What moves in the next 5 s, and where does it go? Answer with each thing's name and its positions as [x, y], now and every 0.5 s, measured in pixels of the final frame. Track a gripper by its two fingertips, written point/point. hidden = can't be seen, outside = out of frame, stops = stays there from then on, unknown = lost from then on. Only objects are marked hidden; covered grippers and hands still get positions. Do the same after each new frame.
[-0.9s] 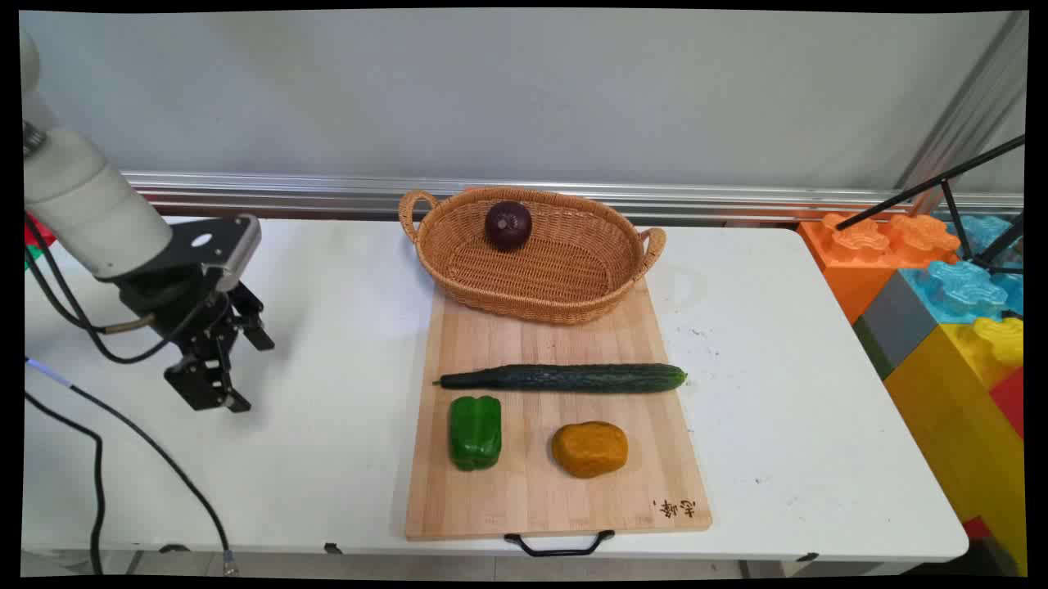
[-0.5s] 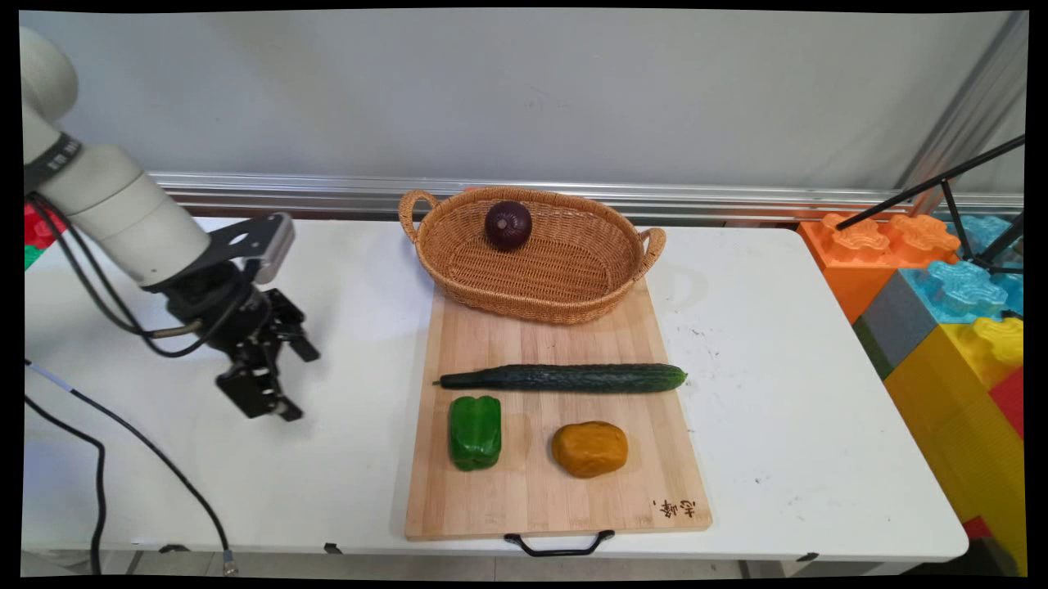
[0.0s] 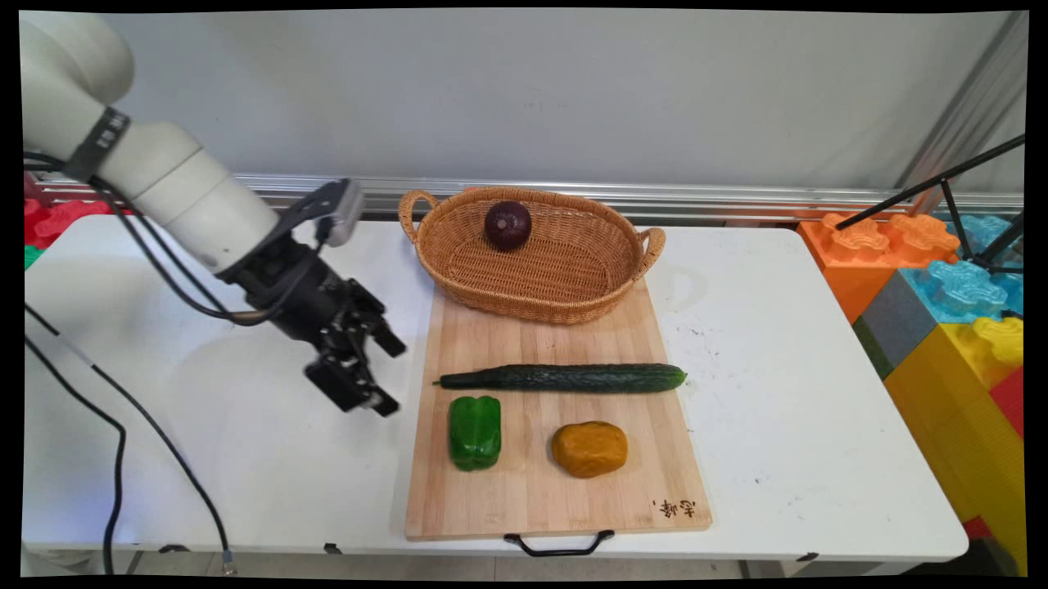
yellow-brown potato: [589, 448] [589, 448] [589, 448] [589, 448] [589, 448] [591, 448] [612, 404] [629, 308] [605, 225] [580, 210] [573, 224]
robot gripper: [390, 409]/[399, 350] [488, 441]/[489, 379] [540, 459]/[535, 394] [586, 474]/[576, 407] [589, 476]/[581, 411] [591, 470]/[584, 428] [611, 427]/[604, 386] [634, 331]/[623, 291] [614, 243]/[602, 210] [591, 230]/[583, 199] [587, 243]/[580, 212]

